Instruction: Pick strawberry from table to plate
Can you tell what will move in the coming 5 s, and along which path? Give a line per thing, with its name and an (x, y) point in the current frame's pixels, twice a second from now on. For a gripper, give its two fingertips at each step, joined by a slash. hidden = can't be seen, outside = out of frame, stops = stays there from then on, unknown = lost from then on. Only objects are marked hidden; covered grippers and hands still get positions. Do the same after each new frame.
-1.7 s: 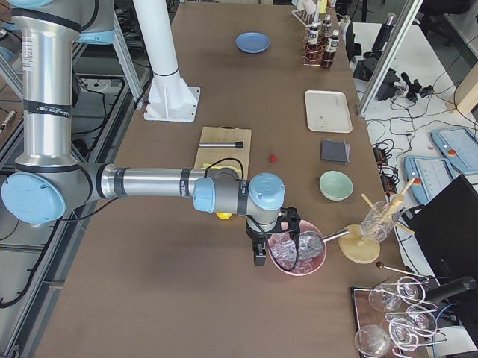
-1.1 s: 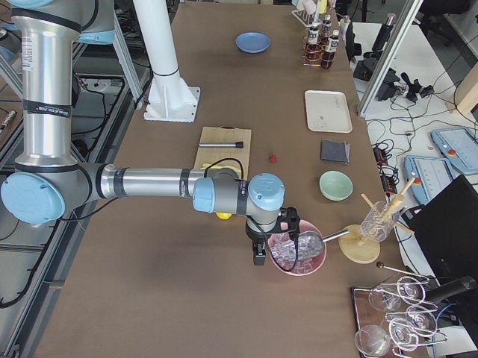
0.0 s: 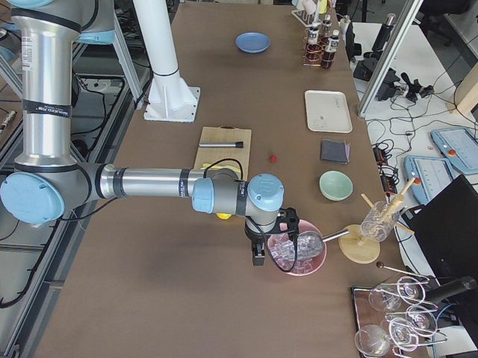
blue plate: (252, 42) (252, 42) (252, 42) (252, 42) (252, 42) (252, 42) (252, 42) (252, 42) (258, 41) (263, 40) (266, 63)
right gripper: (258, 266)/(258, 261) (257, 266)/(257, 262) (261, 263)/(260, 258) (267, 257)/(266, 253) (273, 252)/(271, 248) (273, 251)/(272, 246) stops
left gripper: outside outside outside outside outside outside outside (256, 38)/(256, 34) (262, 36)/(262, 32) (267, 34)/(267, 31) (269, 54)/(269, 51)

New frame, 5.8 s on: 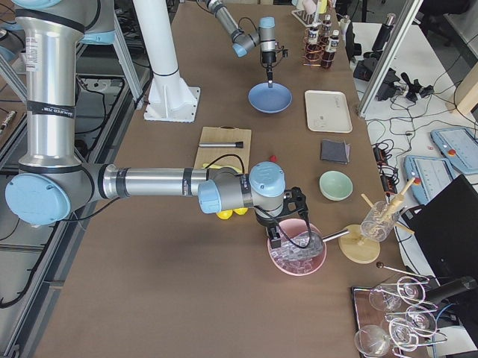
right gripper: (276, 248)/(274, 243) (282, 232)/(280, 228) (288, 217)/(286, 213) (290, 197)/(289, 193) (287, 173)/(286, 169) (284, 171)/(283, 167) (281, 169)/(280, 164) (278, 166)/(277, 161) (276, 158)/(275, 154) (275, 146)/(274, 143) (276, 123)/(274, 120)
left gripper: (270, 87)/(270, 84) (273, 78)/(273, 75) (276, 69)/(275, 65) (278, 48)/(277, 44) (279, 15)/(279, 12) outside outside outside outside outside outside

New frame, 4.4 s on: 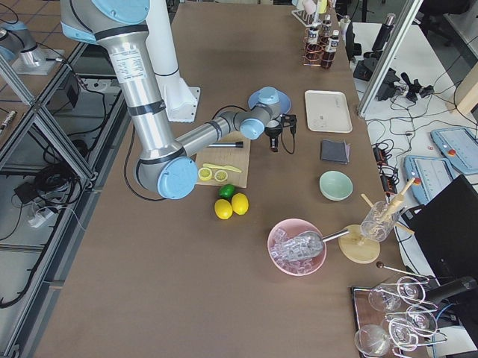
right gripper: (275, 152)/(274, 149) (275, 129)/(274, 126) (275, 116)/(273, 114) (273, 111)/(271, 109) (272, 107)/(270, 104) (277, 107)/(274, 104) (282, 120)/(280, 117) (291, 154)/(288, 151) (299, 188)/(295, 186) (295, 235)/(292, 232) (284, 272)/(282, 267)

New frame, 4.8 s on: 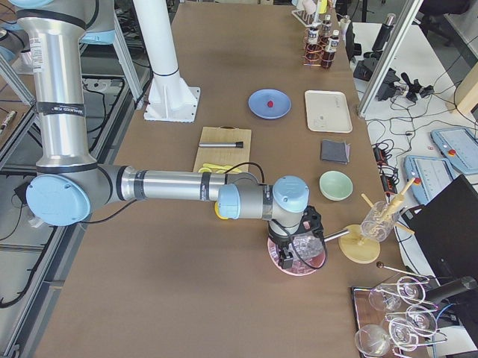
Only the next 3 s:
right gripper: (287, 268)/(285, 264) (281, 276)/(279, 271) (274, 283)/(273, 278) (269, 288)/(268, 283) (265, 290)/(264, 285) (263, 292)/(262, 287) (260, 294)/(260, 289)

